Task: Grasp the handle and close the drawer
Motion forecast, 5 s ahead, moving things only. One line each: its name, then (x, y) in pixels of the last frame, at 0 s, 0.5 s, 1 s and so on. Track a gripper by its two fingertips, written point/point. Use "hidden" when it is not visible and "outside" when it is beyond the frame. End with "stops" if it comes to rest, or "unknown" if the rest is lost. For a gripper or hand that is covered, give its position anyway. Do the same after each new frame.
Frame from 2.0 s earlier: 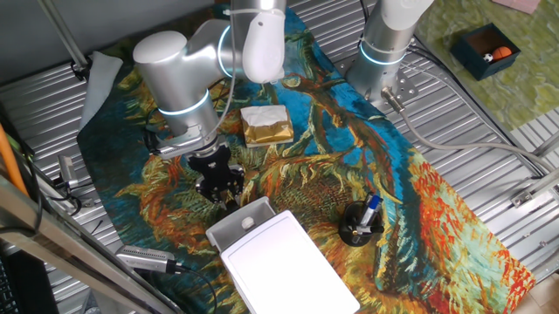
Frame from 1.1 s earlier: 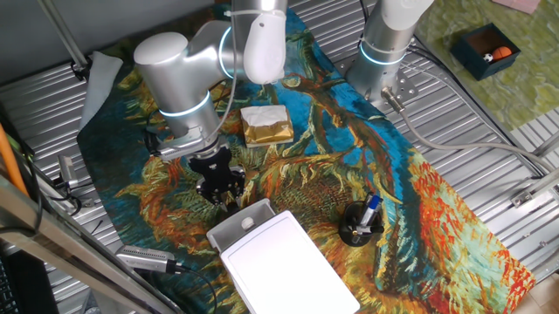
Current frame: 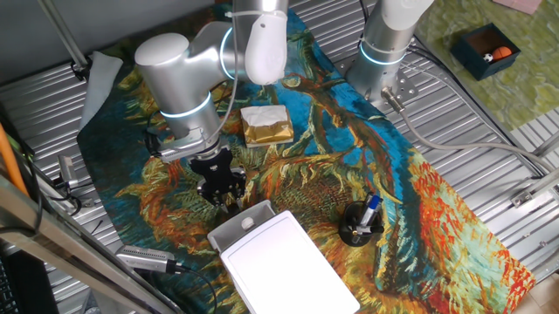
grey plastic drawer: (269, 260) (270, 262) (271, 264) (272, 265) (273, 266) (274, 268) (275, 271) (276, 272) stops
gripper: (237, 206)/(229, 209) (238, 208)/(230, 211) (239, 209)/(231, 212) (240, 211)/(232, 214) (241, 212)/(233, 215) (242, 213)/(234, 216) (243, 216)/(235, 219) (244, 217)/(236, 220) (245, 219)/(237, 222) stops

